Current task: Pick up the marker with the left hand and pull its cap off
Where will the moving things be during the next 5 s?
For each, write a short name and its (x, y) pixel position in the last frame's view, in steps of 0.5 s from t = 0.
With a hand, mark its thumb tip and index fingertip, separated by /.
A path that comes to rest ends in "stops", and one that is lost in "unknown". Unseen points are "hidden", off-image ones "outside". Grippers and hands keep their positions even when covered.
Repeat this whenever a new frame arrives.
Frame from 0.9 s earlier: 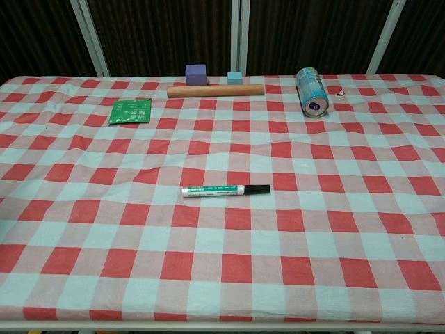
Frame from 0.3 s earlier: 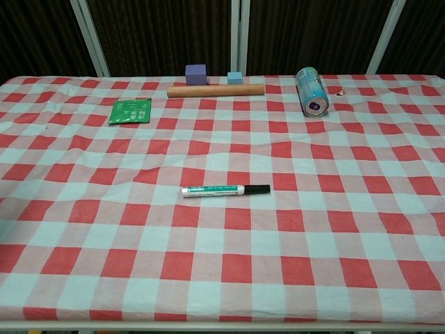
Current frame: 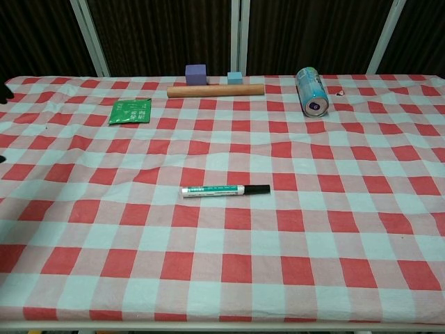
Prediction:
white and green marker: (218, 191) (218, 191) (218, 191) (218, 191) (218, 191) (218, 189) (221, 184) (247, 154) (264, 136) (263, 135) (261, 138)
black marker cap: (257, 189) (257, 189) (257, 189) (257, 189) (257, 189) (257, 186) (260, 178) (290, 145) (311, 127) (310, 127) (308, 130)
left robot hand: (4, 159)/(13, 97) (154, 160)/(161, 125) (207, 192)/(209, 168) (205, 198)/(207, 176) (202, 202)/(204, 183) (201, 202)/(202, 185) (206, 196)/(206, 182) (232, 166)/(230, 151) (248, 148)/(246, 133) stops
right robot hand: outside outside outside outside outside outside outside (444, 141)/(438, 82) (337, 133)/(315, 84) (317, 140)/(302, 107) (305, 145)/(296, 121)

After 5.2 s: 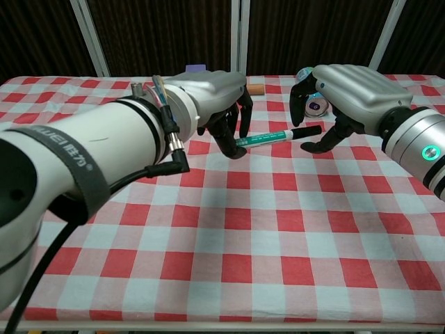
white and green marker: (260, 140) (262, 142) (259, 143) (252, 143) (228, 146) (208, 152) (204, 154) (201, 158) (202, 180) stops
black marker cap: (307, 132) (309, 133) (311, 133) (320, 134) (343, 142) (351, 151) (349, 160) stops
left robot hand: (244, 152)/(243, 136) (246, 153)/(244, 138) (243, 155)/(241, 141) (235, 155)/(233, 141) (210, 159)/(209, 145) (191, 166)/(190, 152) (186, 168)/(184, 154) (183, 170)/(182, 157) (166, 165)/(173, 130) (131, 119)/(130, 61) outside
right robot hand: (302, 146)/(296, 125) (298, 146)/(295, 129) (299, 144)/(300, 131) (307, 144)/(310, 131) (329, 149)/(339, 139) (339, 158)/(343, 142) (341, 170)/(331, 139) (390, 142)/(380, 93) (430, 133)/(444, 83) outside outside

